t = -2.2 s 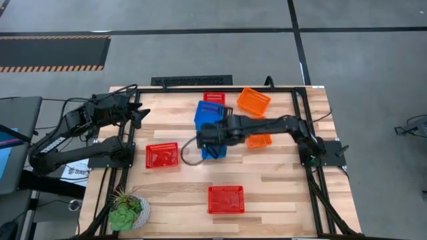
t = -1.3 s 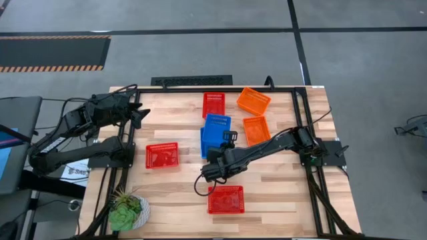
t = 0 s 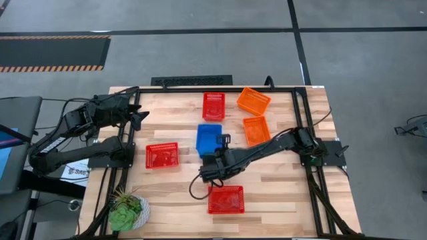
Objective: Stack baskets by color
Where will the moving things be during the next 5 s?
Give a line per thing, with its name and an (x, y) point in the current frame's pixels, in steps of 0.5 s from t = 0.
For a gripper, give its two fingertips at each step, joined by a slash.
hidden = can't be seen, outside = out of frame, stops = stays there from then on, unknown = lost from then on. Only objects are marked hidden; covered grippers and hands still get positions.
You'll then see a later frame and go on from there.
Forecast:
robot's left gripper: (142, 107)/(149, 112) (142, 107)/(149, 112) (142, 107)/(149, 113) (144, 110)/(151, 116) (145, 110)/(151, 115) (144, 108)/(150, 113) (145, 106)/(151, 111) (148, 110)/(155, 115) stops
robot's right gripper: (219, 149)/(219, 149) (218, 151)/(218, 151) (216, 156)/(216, 150) (210, 151)/(211, 141) (205, 154)/(207, 146) (208, 152)/(210, 147) (220, 129)/(222, 124) (238, 153)/(240, 145) (233, 172)/(234, 165) (230, 186)/(230, 179) (228, 193)/(229, 186)

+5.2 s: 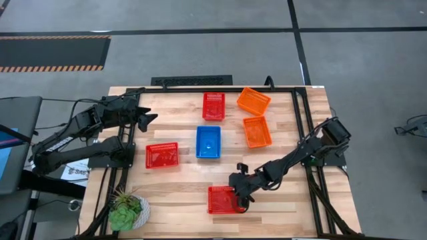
red plastic basket: (225, 199) (224, 188) (222, 148) (221, 102) (218, 102) (215, 102) (213, 101) (214, 102) (215, 104) (216, 107) (217, 107)
robot's right gripper: (229, 193)/(229, 186) (233, 181)/(233, 181) (233, 142)/(233, 142) (230, 96)/(230, 96) (221, 101)/(221, 101) (223, 104)/(223, 104) (224, 105)/(224, 105) (225, 105)/(225, 105) (225, 106)/(226, 106) (224, 106)/(229, 106) (212, 102)/(217, 100)

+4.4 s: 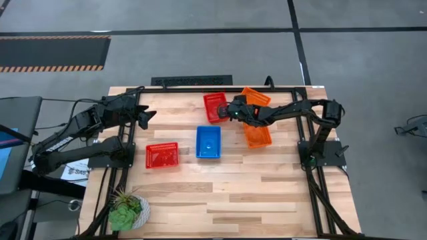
red plastic basket: (162, 155) (162, 155) (162, 155) (162, 155) (163, 154) (163, 153) (163, 150) (164, 142) (179, 112) (204, 84) (227, 86)
robot's right gripper: (224, 107)/(228, 107) (218, 99)/(224, 97) (181, 130)/(185, 122) (165, 143)/(168, 132) (167, 147)/(169, 137) (170, 145)/(172, 136) (174, 143)/(174, 140) (174, 139)/(174, 139) (191, 108)/(191, 108) (222, 84)/(222, 84) (241, 89)/(241, 89)

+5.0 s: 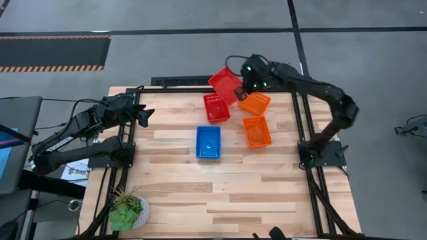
red plastic basket: (227, 86) (218, 96) (214, 100) (215, 103) (216, 106) stops
orange plastic basket: (254, 101) (254, 101) (254, 101) (254, 101) (254, 101) (254, 101) (254, 101) (254, 101) (254, 98) (256, 92) (259, 103)
robot's right gripper: (241, 89)/(241, 89) (227, 103)/(228, 103) (225, 106)/(225, 106) (226, 109)/(228, 109) (227, 110)/(230, 109) (240, 96)/(245, 94) (261, 99)/(268, 98) (262, 97)/(269, 95) (264, 103)/(268, 101) (268, 92)/(268, 92) (270, 111)/(271, 111)

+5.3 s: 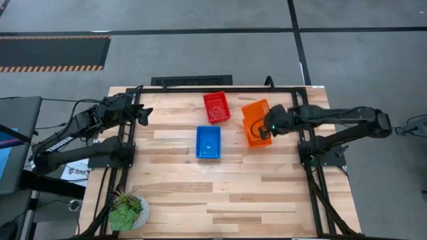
orange plastic basket: (258, 119) (258, 125) (256, 128) (256, 132) stops
robot's left gripper: (145, 106)/(153, 109) (145, 106)/(153, 109) (145, 106)/(153, 109) (145, 106)/(153, 109) (144, 108)/(152, 112) (150, 105)/(156, 113) (145, 110)/(147, 119) (166, 126)/(166, 135) (167, 132)/(167, 141) (168, 136)/(167, 146) (168, 136)/(167, 146)
robot's right gripper: (269, 127)/(270, 126) (269, 135)/(269, 135) (268, 138)/(269, 137) (266, 141)/(270, 139) (260, 124)/(266, 122) (259, 117)/(262, 109) (274, 127)/(274, 121) (271, 133)/(271, 127) (269, 132)/(270, 127) (266, 132)/(268, 126) (265, 129)/(268, 123)

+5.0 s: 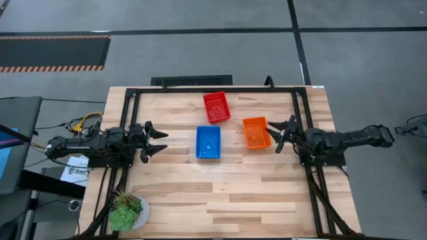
robot's left gripper: (168, 136)/(167, 146) (168, 140)/(166, 150) (168, 145)/(164, 155) (166, 152)/(159, 163) (168, 141)/(166, 152) (168, 137)/(167, 147) stops

